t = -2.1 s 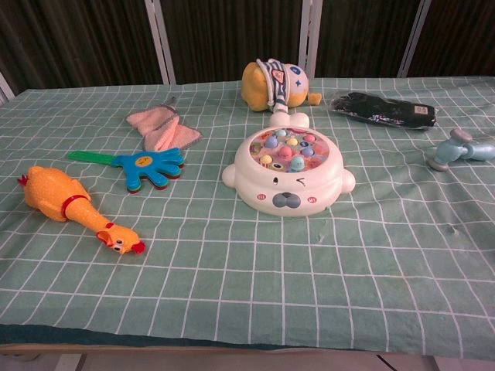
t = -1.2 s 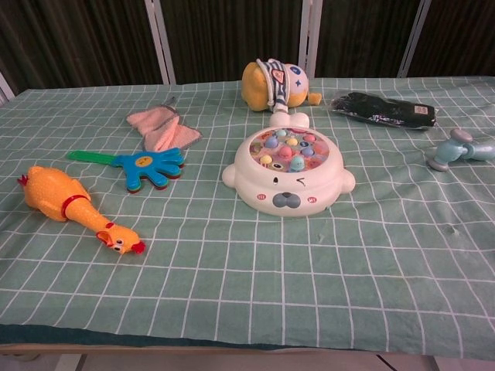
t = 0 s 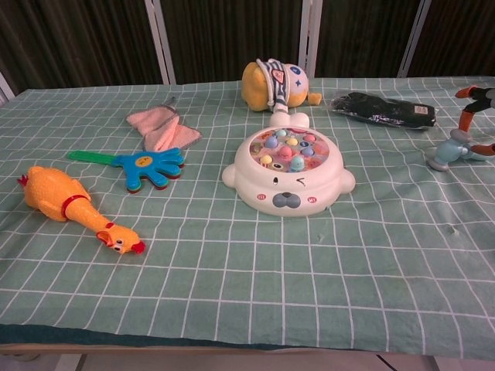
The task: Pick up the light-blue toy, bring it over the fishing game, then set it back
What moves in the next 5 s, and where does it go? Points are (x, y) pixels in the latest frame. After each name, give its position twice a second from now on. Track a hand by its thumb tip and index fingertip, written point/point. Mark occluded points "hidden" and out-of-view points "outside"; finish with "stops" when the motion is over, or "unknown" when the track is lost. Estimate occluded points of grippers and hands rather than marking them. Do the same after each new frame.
light-blue toy hammer: (462, 150) (462, 150) (461, 150) (461, 150) (460, 150) (460, 149) (462, 149) (463, 151) (464, 152) (465, 138) (463, 104)
robot hand with orange fingertips: (472, 148)/(463, 130) (464, 152)/(457, 132) (460, 153)/(456, 133) (458, 154)/(455, 133) (456, 154)/(454, 134) (455, 154)/(455, 136) (457, 154)/(460, 140) (457, 155)/(465, 145) (458, 157)/(467, 147) (459, 146)/(469, 135) (458, 113)/(469, 103)

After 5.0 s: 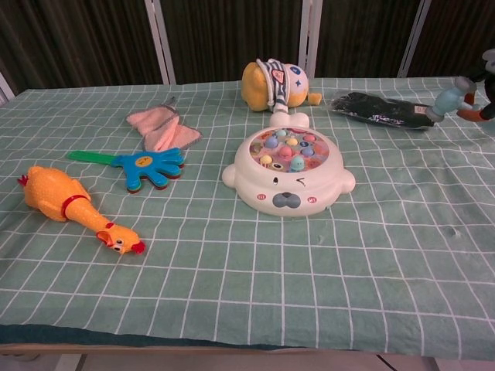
light-blue toy hammer: (463, 104) (442, 83) (336, 118) (322, 129) (316, 139) (316, 136) (314, 129) (310, 124) (305, 115) (297, 121) (370, 100)
robot hand with orange fingertips: (458, 113)/(469, 103) (433, 91)/(443, 79) (325, 126)/(331, 112) (315, 135)/(320, 120) (311, 145)/(315, 129) (310, 142)/(316, 126) (306, 136)/(313, 120) (302, 131)/(309, 117) (296, 123)/(304, 109) (286, 128)/(293, 114) (356, 108)/(365, 94)

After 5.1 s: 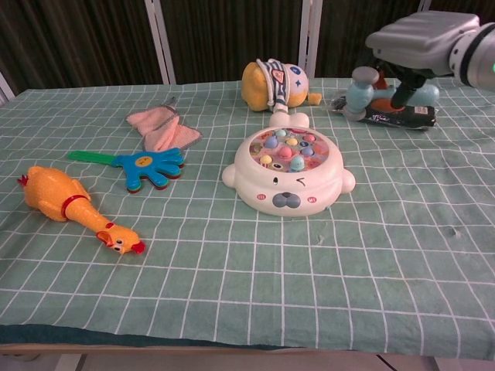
light-blue toy hammer: (387, 94) (457, 145) (460, 168) (459, 173) (469, 176) (475, 177) (480, 174) (486, 170) (487, 173) (488, 176) (489, 177)
robot hand with orange fingertips: (372, 104)/(382, 89) (446, 153)/(459, 140) (452, 177)/(465, 164) (449, 182)/(455, 164) (455, 185)/(461, 164) (457, 186)/(466, 166) (462, 183)/(470, 162) (470, 179)/(475, 157) (475, 183)/(476, 157) (480, 185)/(481, 158) (484, 187)/(483, 158)

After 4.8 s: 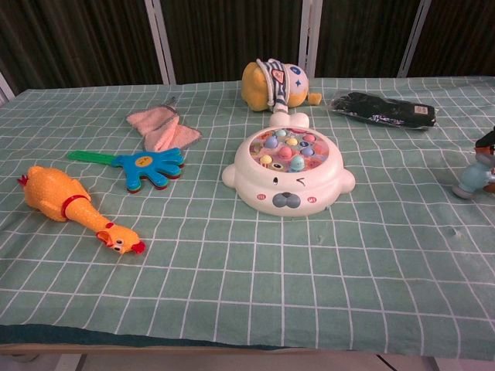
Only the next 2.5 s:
robot hand with orange fingertips: (483, 187)/(483, 158) (486, 188)/(484, 158) (490, 190)/(486, 156) (493, 189)/(493, 154) outside outside

